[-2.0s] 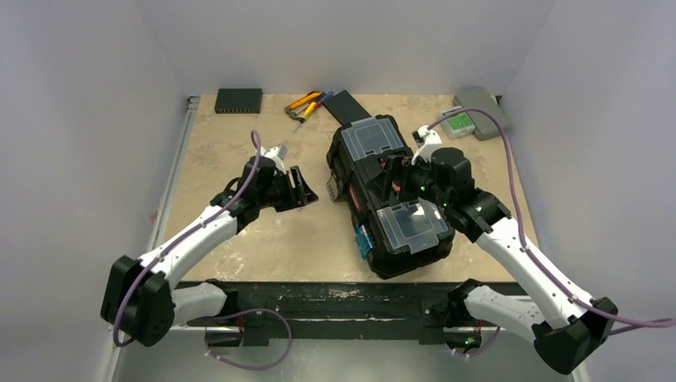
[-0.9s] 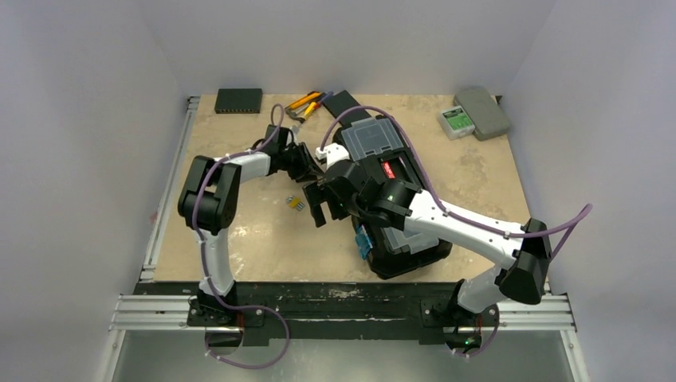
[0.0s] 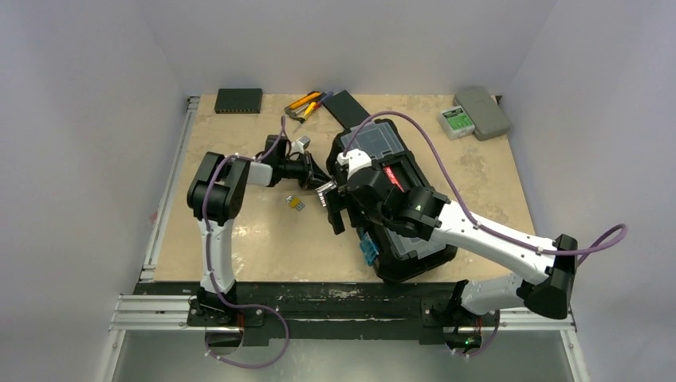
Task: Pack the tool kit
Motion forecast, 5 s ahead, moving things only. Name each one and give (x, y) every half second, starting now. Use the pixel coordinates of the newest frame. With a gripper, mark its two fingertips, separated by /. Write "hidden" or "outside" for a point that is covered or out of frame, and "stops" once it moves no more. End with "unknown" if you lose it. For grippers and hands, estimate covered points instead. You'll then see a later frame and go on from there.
left gripper: (331, 180)/(323, 187) (325, 170)/(321, 177) (323, 169)/(319, 177) (320, 173)/(315, 181) (321, 185)/(315, 191) (328, 189)/(323, 194) stops
right gripper: (337, 233)/(328, 205) (313, 221)/(298, 195) (304, 216)/(290, 197) (307, 205)/(298, 194) (327, 195)/(320, 185) (331, 188)/(323, 178) stops

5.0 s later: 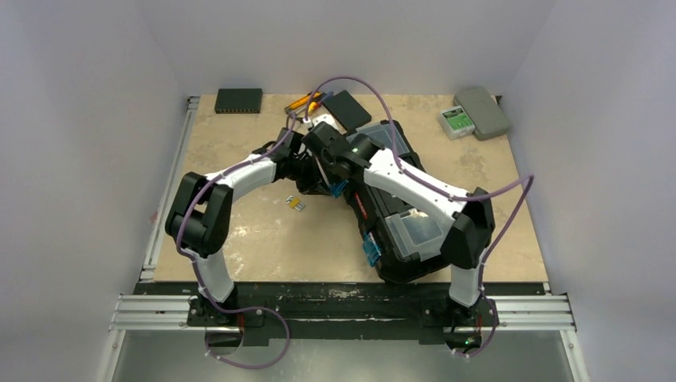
left gripper: (331, 190)/(325, 194) (331, 190)/(325, 193) (332, 190)/(326, 194) (333, 190)/(327, 195) (333, 191)/(327, 196) (333, 191)/(328, 195) (337, 182)/(333, 187) (314, 157)/(293, 129) (273, 216)/(263, 192) (260, 196)/(212, 196) (252, 177)/(202, 182)
right gripper: (333, 187)/(324, 179) (414, 147)/(404, 141) (420, 162)/(413, 154) (427, 178)/(421, 169) (425, 179)/(420, 169) (423, 180)/(418, 170) (421, 180)/(417, 170) (419, 176)/(433, 145) (428, 212)/(432, 191) (428, 190)/(477, 192) (429, 174)/(482, 178)

